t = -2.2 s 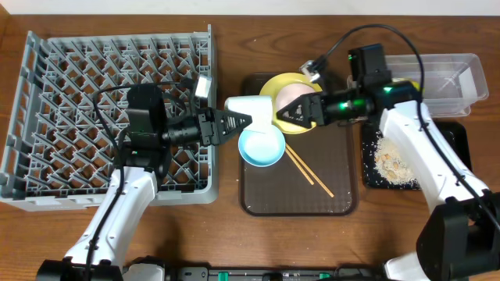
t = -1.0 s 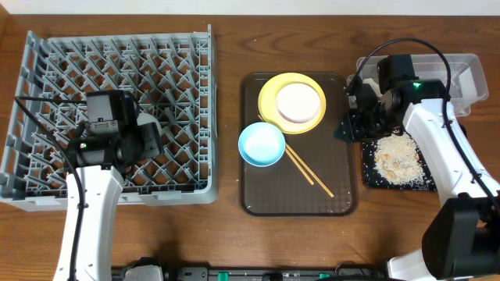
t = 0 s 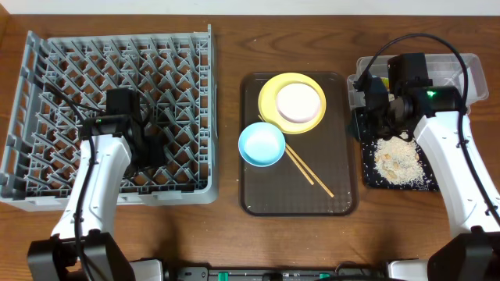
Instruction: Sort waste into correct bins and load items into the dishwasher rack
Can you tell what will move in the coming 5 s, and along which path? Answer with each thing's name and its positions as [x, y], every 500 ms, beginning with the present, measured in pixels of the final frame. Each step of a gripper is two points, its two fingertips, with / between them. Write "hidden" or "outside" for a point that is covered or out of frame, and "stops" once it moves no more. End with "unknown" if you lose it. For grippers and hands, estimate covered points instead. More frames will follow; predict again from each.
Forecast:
light blue bowl: [262, 144] [262, 144] [262, 144] [262, 144] [262, 144] [262, 145] [261, 145] [261, 146] [233, 116] [191, 75] [163, 54]
robot's left gripper: [132, 165]/[159, 159] [128, 146]/[166, 137] [212, 122]/[248, 130] [258, 132]/[288, 146] [278, 151]/[297, 163] [281, 154]/[291, 161] [281, 159]/[284, 161] [281, 159]/[282, 160] [280, 143]/[281, 143] [194, 71]/[195, 71] [163, 26]/[163, 26]
robot's right gripper: [347, 130]/[353, 130] [345, 130]/[355, 129] [351, 132]/[361, 132] [386, 137]/[397, 140] stops

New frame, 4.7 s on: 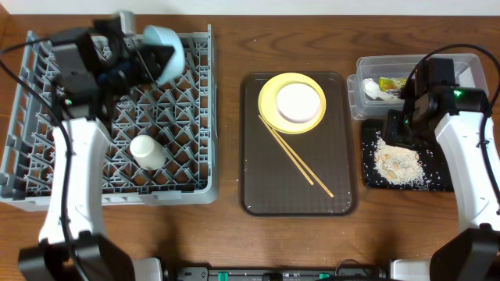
light blue bowl: [165, 55] [163, 53] [153, 57] [147, 68] [149, 78] stops
robot's left gripper: [170, 45]/[170, 45] [159, 32]/[159, 32] [144, 44]/[144, 44] [134, 61]/[134, 59] [130, 85]/[133, 65] [100, 75]/[118, 58] [204, 83]/[238, 87] [275, 79]/[307, 99] [294, 97]/[320, 118] [297, 110]/[309, 120] [298, 117]/[303, 121]
robot's right gripper: [387, 139]/[397, 142] [387, 139]/[397, 142] [387, 139]/[397, 142] [387, 139]/[397, 142] [387, 140]/[397, 143] [385, 140]/[399, 144] [384, 140]/[400, 144] [405, 149]/[422, 157] [414, 152]/[431, 161] stops

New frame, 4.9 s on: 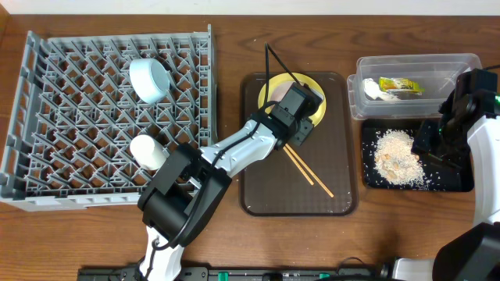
pale pink bowl: [295, 102] [283, 98] [227, 75] [183, 73] [176, 85] [176, 97] [171, 109] [165, 118] [163, 118] stops
robot's left gripper: [297, 116]/[305, 122] [300, 114]/[300, 115] [250, 76]/[251, 76] [184, 65]/[184, 65] [174, 68]/[174, 68] [166, 79]/[166, 78] [153, 89]/[153, 86] [137, 103]/[141, 81] [136, 86]/[159, 71] [227, 112]/[258, 106] [259, 149]/[290, 144]

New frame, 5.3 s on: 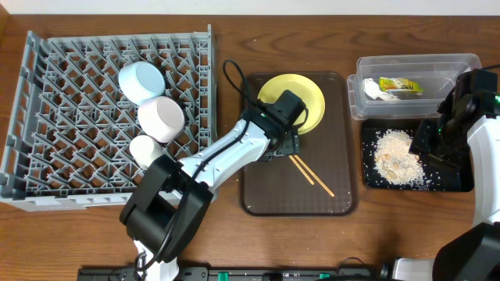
wooden chopstick: [286, 150] [286, 150] [286, 150] [273, 159] [264, 164] [263, 165] [263, 165] [261, 166] [259, 163] [253, 148] [227, 119]
wooden chopstick: [302, 162] [302, 162] [302, 162] [290, 173] [280, 173] stops
robot's left gripper: [261, 148]/[291, 145] [262, 145]/[293, 145] [272, 154]/[302, 156] [261, 161]/[290, 166] [247, 151]/[273, 154] [254, 166]/[278, 165] [253, 176]/[275, 173] [256, 180]/[269, 178] [262, 178]/[264, 178] [256, 161]/[257, 161] [215, 126]/[216, 126]

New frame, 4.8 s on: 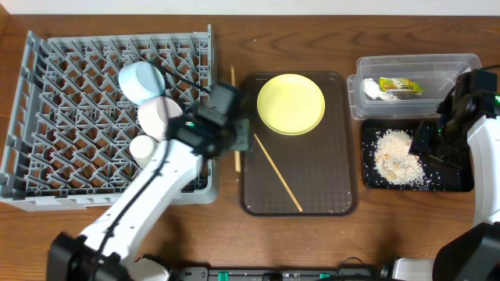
wooden chopstick: [235, 119] [210, 118] [198, 127] [198, 133] stops
wooden chopstick: [278, 173] [278, 173] [278, 173] [278, 173] [278, 173] [278, 173] [267, 159] [253, 142] [239, 125] [201, 112] [206, 131]
robot's left gripper: [237, 133]/[238, 133] [199, 125]/[200, 126] [194, 129]/[211, 130] [240, 141]/[263, 139] [265, 172]/[286, 168] [271, 174]/[286, 172] [272, 175]/[278, 174] [266, 169]/[267, 169] [241, 127]/[242, 127] [202, 114]/[203, 115] [194, 119]/[211, 121]

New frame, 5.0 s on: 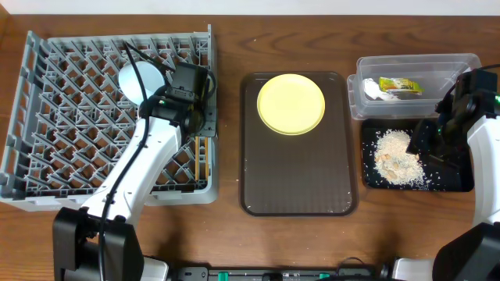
yellow plate: [291, 104] [291, 104] [291, 104] [291, 104] [288, 102] [274, 112] [252, 76] [216, 76] [197, 80] [200, 84] [203, 88]
robot's left gripper: [194, 119]/[211, 121] [228, 74]/[250, 83] [292, 98]/[309, 113] [303, 118]/[317, 134] [303, 127]/[307, 132] [299, 134]/[299, 135] [276, 94]/[277, 95] [196, 62]/[197, 62] [195, 65]/[195, 65] [182, 75]/[193, 67] [144, 75]/[172, 68]
robot's right gripper: [408, 151]/[429, 161] [406, 149]/[428, 160] [406, 148]/[429, 160] [406, 148]/[428, 160] [405, 149]/[428, 161] [405, 149]/[428, 161] [405, 149]/[428, 161] [405, 149]/[428, 161] [405, 149]/[428, 161] [404, 149]/[429, 161] [399, 112]/[423, 123]

